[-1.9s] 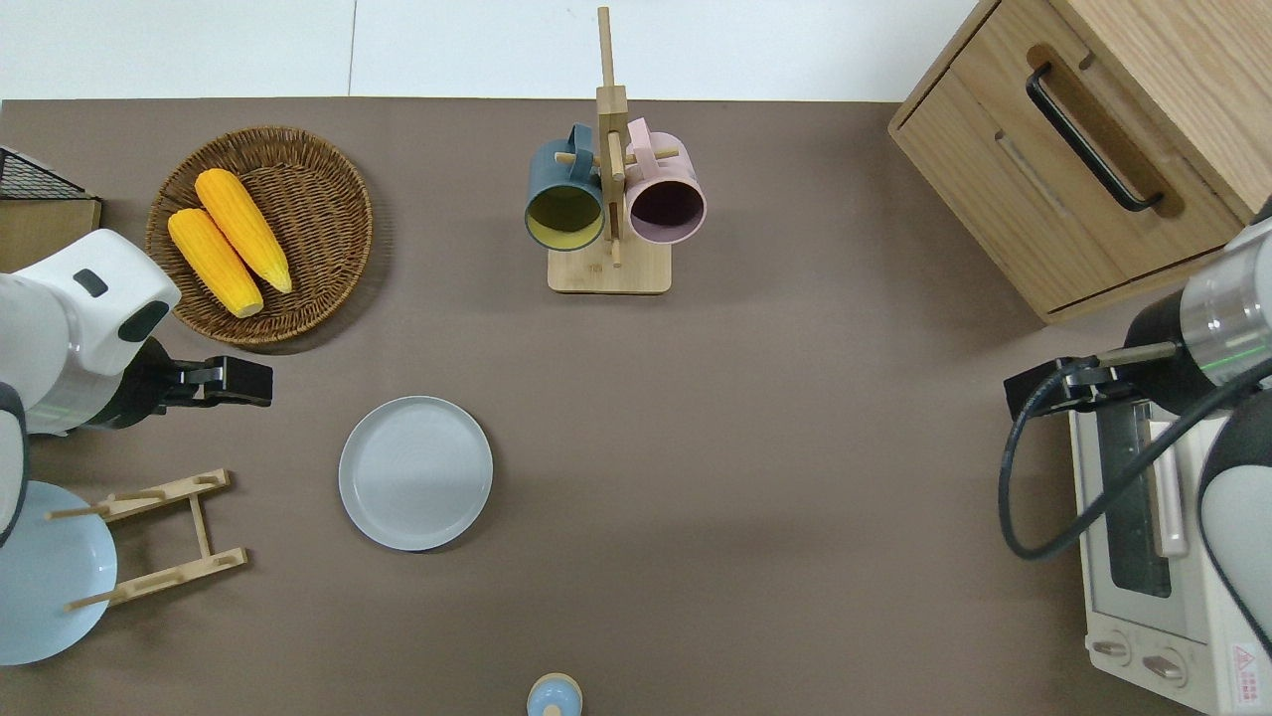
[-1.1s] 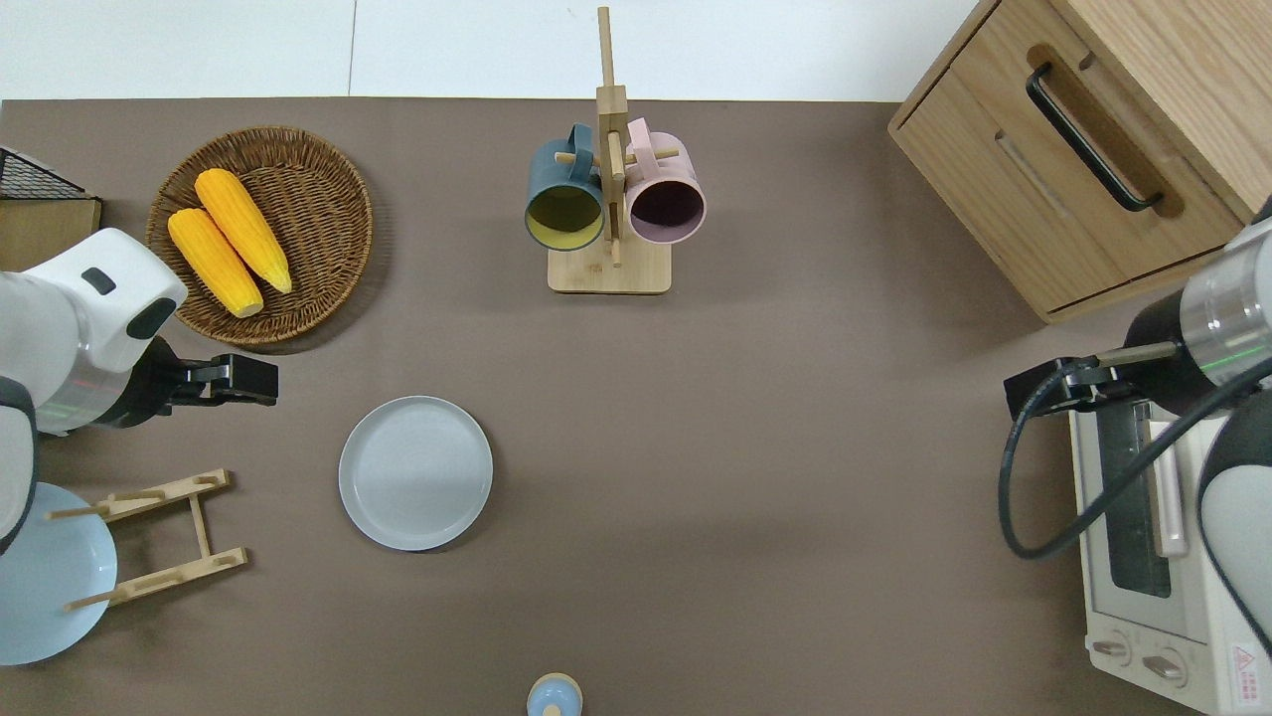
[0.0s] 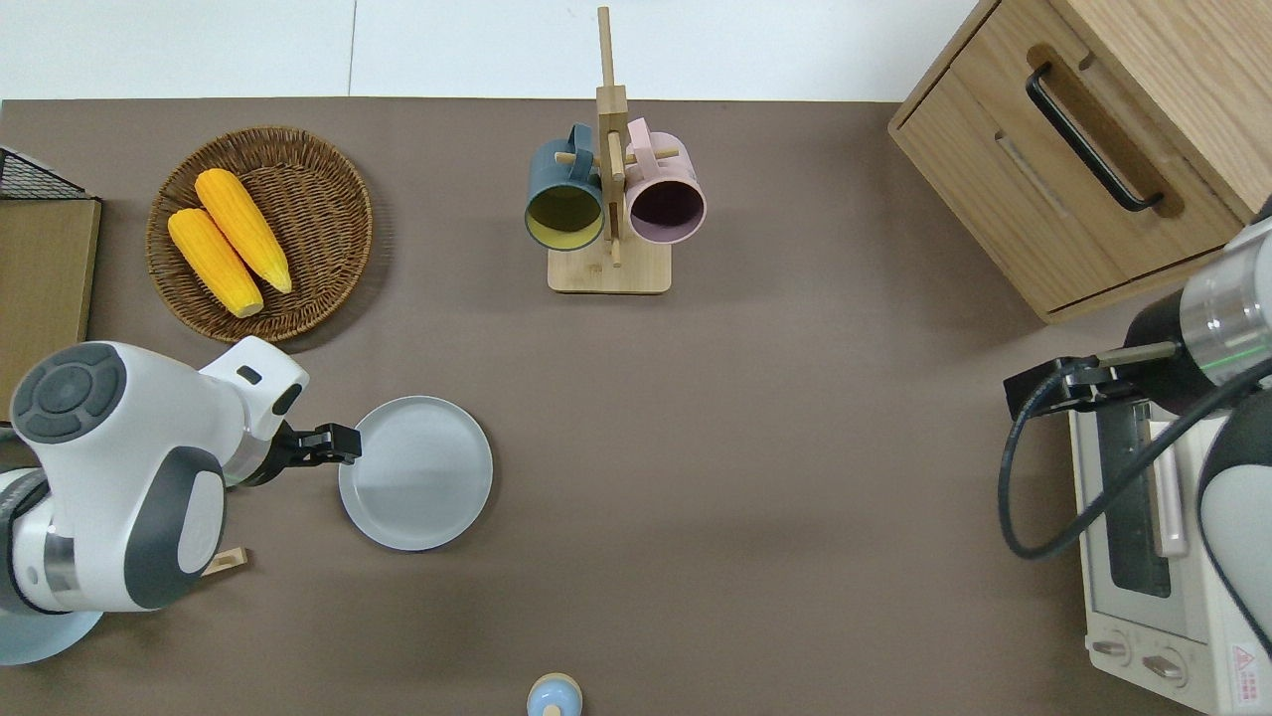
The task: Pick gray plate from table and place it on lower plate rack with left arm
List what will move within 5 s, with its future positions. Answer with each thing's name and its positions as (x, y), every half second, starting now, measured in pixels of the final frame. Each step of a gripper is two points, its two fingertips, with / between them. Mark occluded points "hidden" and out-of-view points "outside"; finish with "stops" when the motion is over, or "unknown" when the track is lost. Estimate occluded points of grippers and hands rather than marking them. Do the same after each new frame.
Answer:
gray plate: (415, 471) (415, 471) (415, 471) (421, 471) (422, 469) (422, 467) (409, 464) (381, 471) (318, 481) (173, 517) (92, 548)
robot's left gripper: (346, 456)/(268, 471) (369, 492)/(297, 510) (383, 493)/(319, 515) (364, 500)/(355, 504) (361, 500)/(358, 501) (359, 495)/(356, 496) (338, 486)/(335, 487) (302, 493)/(298, 494) (224, 505)/(220, 506) (56, 534)/(51, 535) outside

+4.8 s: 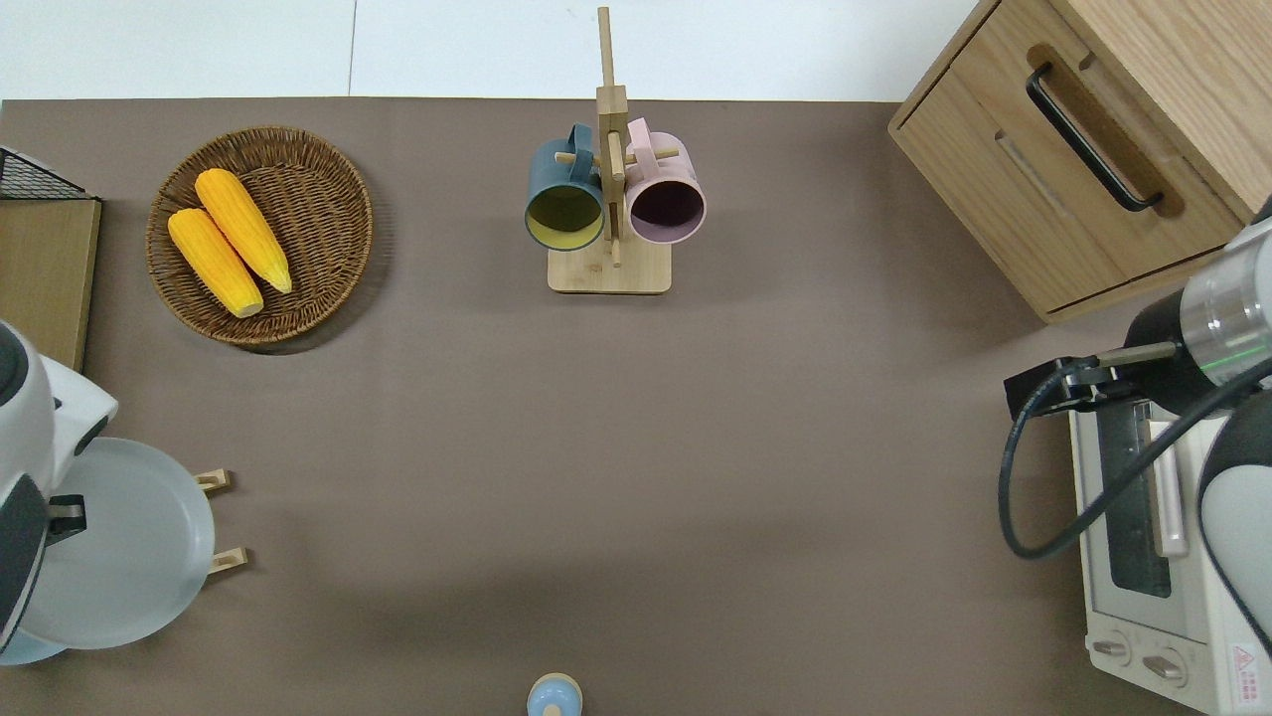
gray plate: (105, 543) (72, 556) (94, 550) (119, 543) hidden (143, 535) stops
robot's left gripper: outside outside outside (25, 566)/(21, 568) (54, 562)/(49, 563) (97, 548)/(10, 575) (129, 529)/(14, 556) (191, 489)/(80, 521) (259, 457)/(158, 488) (279, 431)/(185, 456) (293, 404)/(197, 424)

